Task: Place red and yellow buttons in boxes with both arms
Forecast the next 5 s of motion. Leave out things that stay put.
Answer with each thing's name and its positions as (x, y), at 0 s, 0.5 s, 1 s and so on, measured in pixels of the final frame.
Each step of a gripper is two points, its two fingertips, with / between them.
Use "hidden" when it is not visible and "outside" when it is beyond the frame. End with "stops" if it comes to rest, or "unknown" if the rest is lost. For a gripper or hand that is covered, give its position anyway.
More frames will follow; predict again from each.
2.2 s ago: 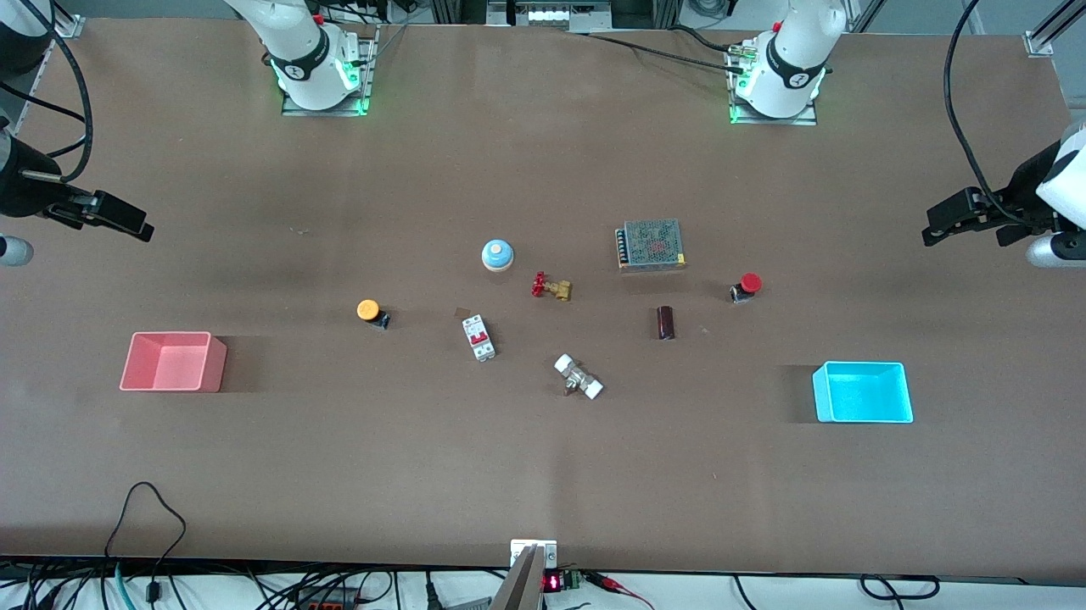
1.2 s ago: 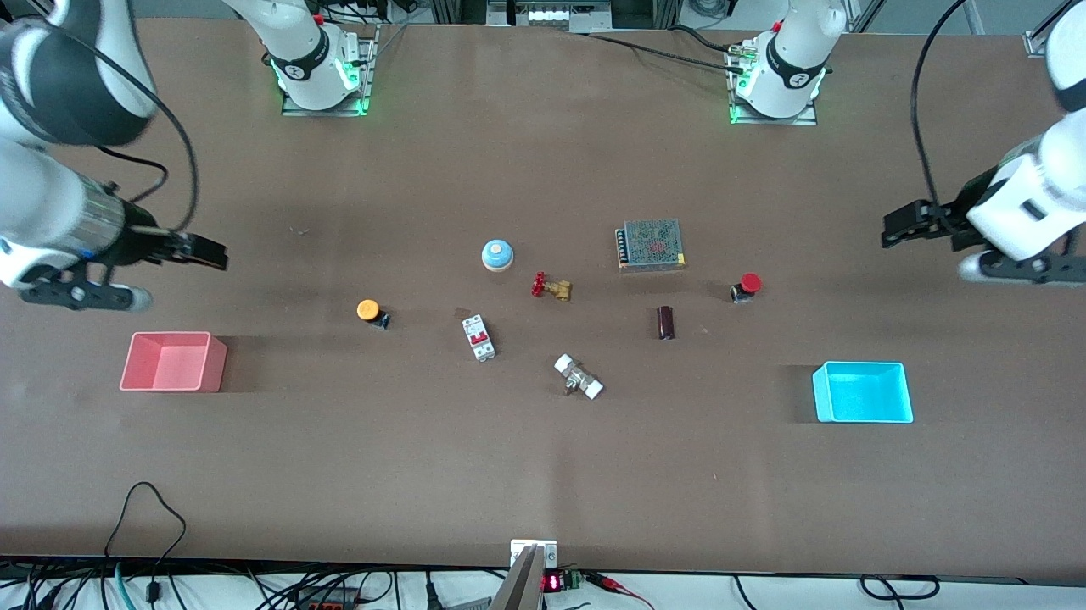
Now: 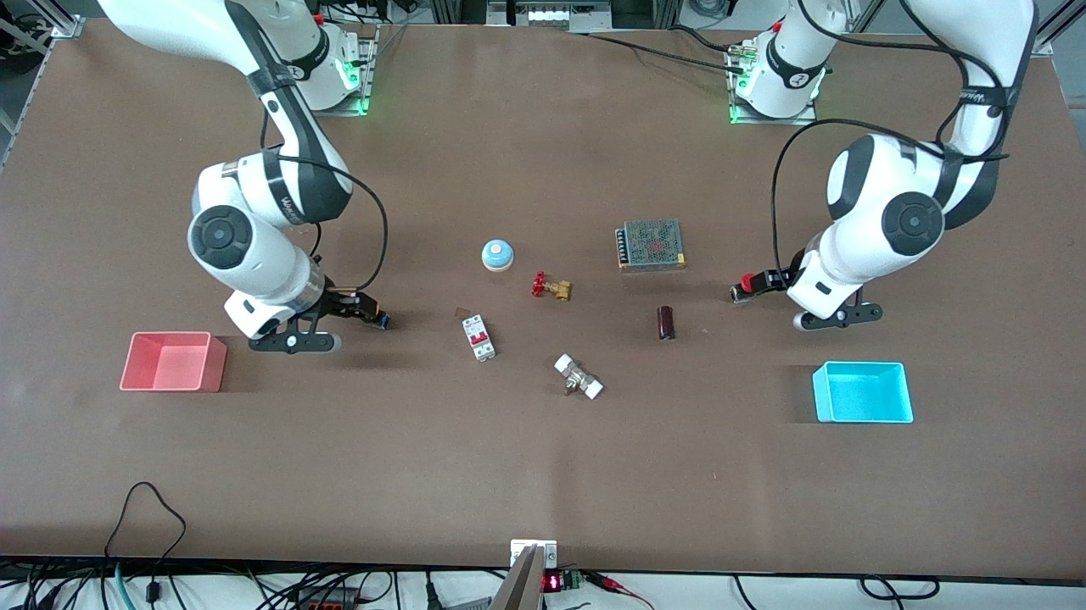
yellow push button: (373, 313) (373, 313) (373, 313) (373, 313) (373, 313) (373, 313) (373, 313) (363, 313) (299, 312) (194, 317) (168, 342)
red push button: (745, 288) (745, 288) (745, 288) (745, 288) (745, 288) (745, 288) (745, 288) (745, 288) (746, 289) (759, 297) (817, 325)
robot's left gripper: (757, 290)/(804, 283) (739, 296)/(782, 285) (727, 291)/(769, 281) (716, 289)/(758, 281) (719, 292)/(759, 284) (725, 294)/(766, 284) (725, 291)/(765, 281) (721, 289)/(761, 280) (727, 288)/(750, 283) (733, 296)/(752, 292) (803, 328)/(824, 325)
robot's right gripper: (315, 318)/(364, 318) (328, 314)/(375, 313) (335, 311)/(381, 310) (343, 315)/(388, 312) (347, 318)/(391, 315) (354, 318)/(386, 316) (361, 319)/(380, 318) (359, 321)/(377, 320) (291, 311)/(312, 309) (161, 317)/(185, 314) (110, 346)/(133, 342)

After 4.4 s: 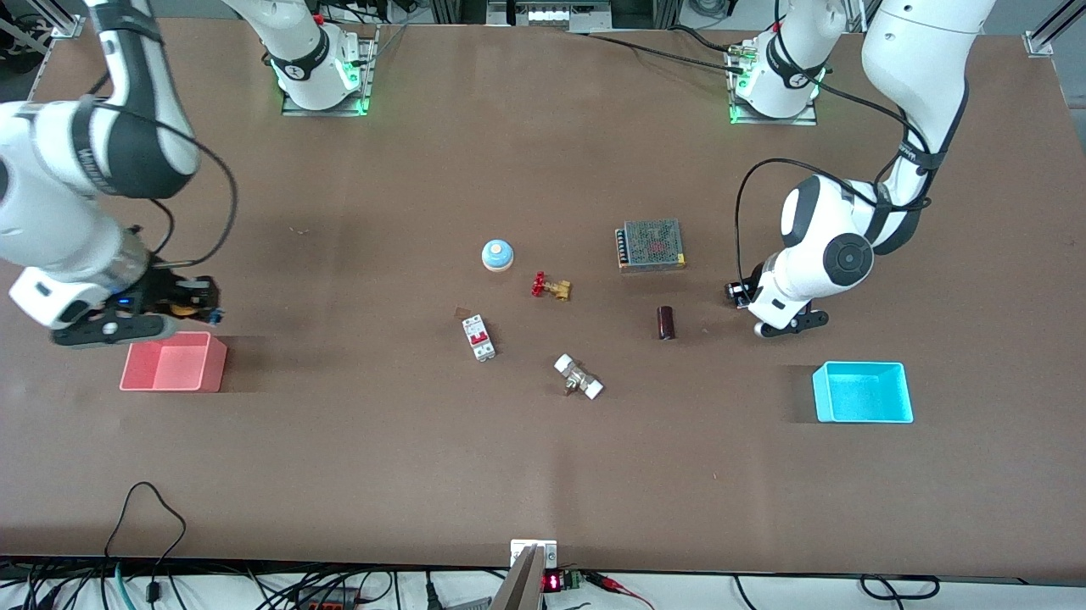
yellow push button: (199, 312) (173, 337) (147, 363) (152, 372) (163, 368) (168, 365) (171, 364) (174, 363) stops
red push button: (748, 291) (806, 319) (864, 347) (886, 378) (877, 384) (870, 386) (865, 386) stops
robot's left gripper: (731, 293)/(749, 289) (787, 322)/(807, 318) (850, 349)/(872, 348) (864, 377)/(886, 378) (858, 385)/(879, 386) (850, 383)/(870, 384) (842, 380)/(862, 382) (835, 380)/(874, 383) (846, 386)/(894, 389) (849, 353)/(907, 362) (870, 291)/(936, 295)
robot's right gripper: (182, 315)/(205, 312) (113, 337)/(136, 333) (124, 373)/(146, 369) (142, 375)/(162, 372) (157, 371)/(176, 366) (160, 369)/(179, 364) (165, 368)/(184, 362) (168, 367)/(186, 362) (167, 367)/(188, 361) (162, 368)/(191, 360) (147, 372)/(194, 358)

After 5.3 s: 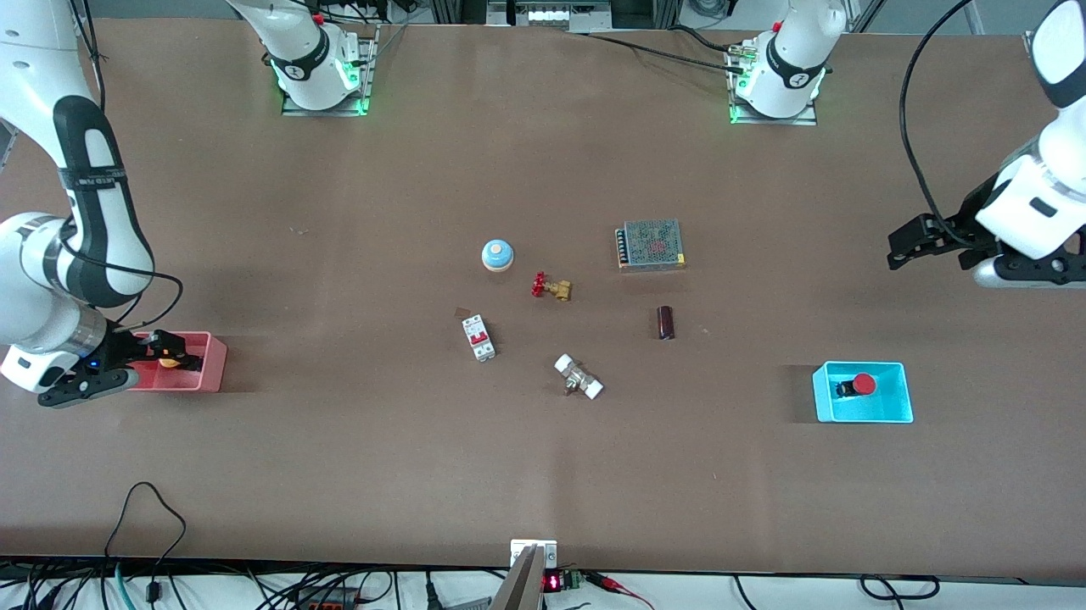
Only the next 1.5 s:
robot's left gripper: (891, 264)/(956, 265) (897, 263)/(961, 262) (900, 264)/(964, 262) (929, 244)/(997, 242)
robot's right gripper: (135, 374)/(184, 360) (97, 328)/(154, 317) (121, 247)/(188, 244) (136, 255)/(202, 253)

